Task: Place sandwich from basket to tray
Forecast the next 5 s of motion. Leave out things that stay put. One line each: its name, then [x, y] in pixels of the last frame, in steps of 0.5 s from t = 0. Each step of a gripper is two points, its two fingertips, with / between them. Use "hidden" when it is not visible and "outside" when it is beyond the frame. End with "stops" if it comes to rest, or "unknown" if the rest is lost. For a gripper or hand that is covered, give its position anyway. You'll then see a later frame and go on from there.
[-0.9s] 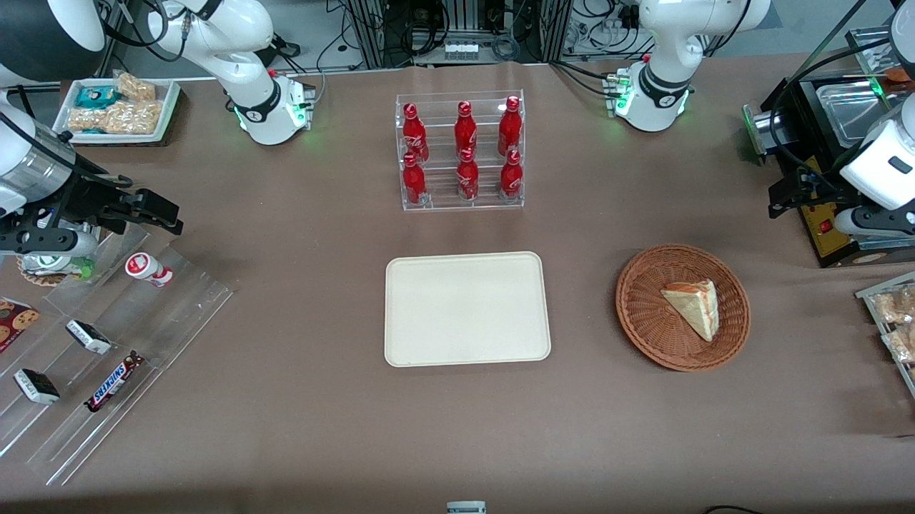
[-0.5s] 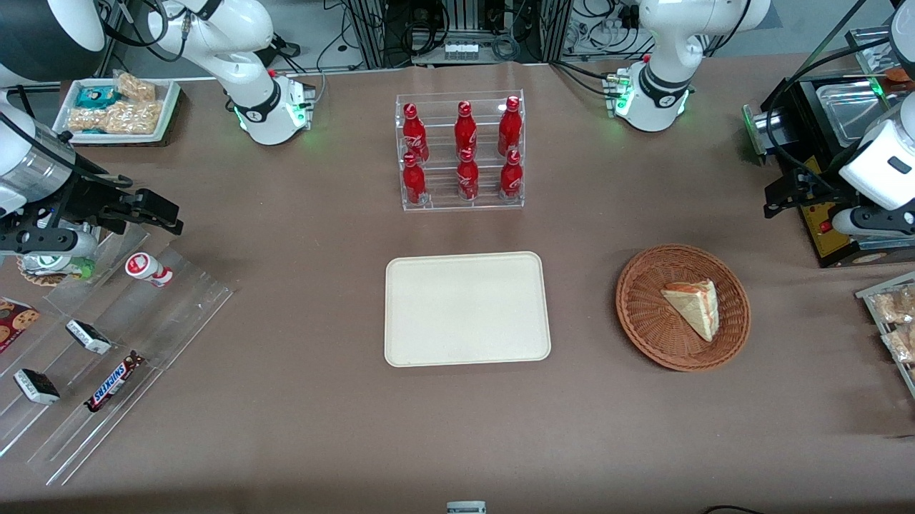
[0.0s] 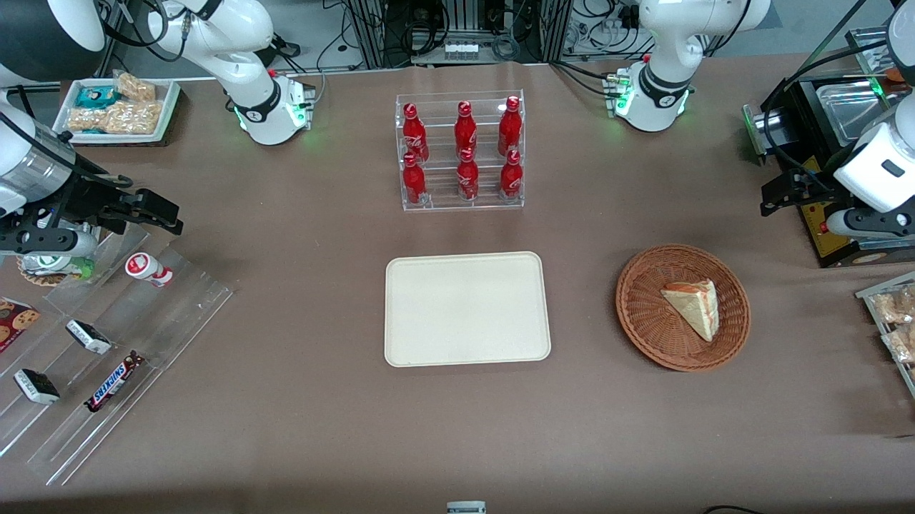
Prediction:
triangular sandwich: [695, 307] [695, 307] [695, 307] [695, 307] [695, 307] [677, 307] [645, 307] [554, 313] [483, 313] [464, 311] [463, 311]
gripper: [765, 211]/[824, 214] [740, 230]/[792, 232] [715, 267]/[760, 266] [701, 290]/[737, 274] [697, 304]/[722, 279] [696, 305]/[704, 295] [651, 301]/[659, 295] [551, 295]/[560, 292] [480, 299]/[486, 298] [465, 298]/[471, 297] [455, 299]/[475, 297]

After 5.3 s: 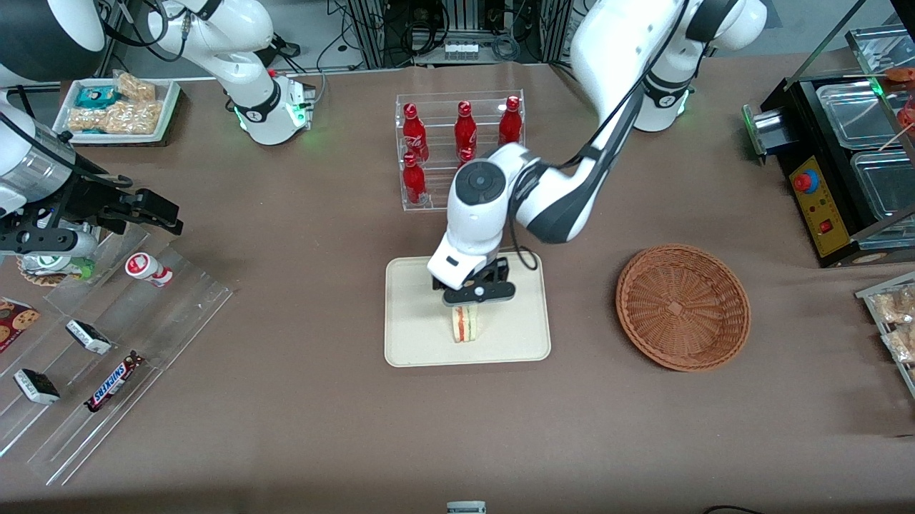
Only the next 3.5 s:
gripper: [448, 294]/[485, 290] [535, 284]/[583, 271] [641, 290]/[689, 274] [737, 234]/[789, 222] [775, 207]/[833, 206] [773, 210]/[833, 213] stops

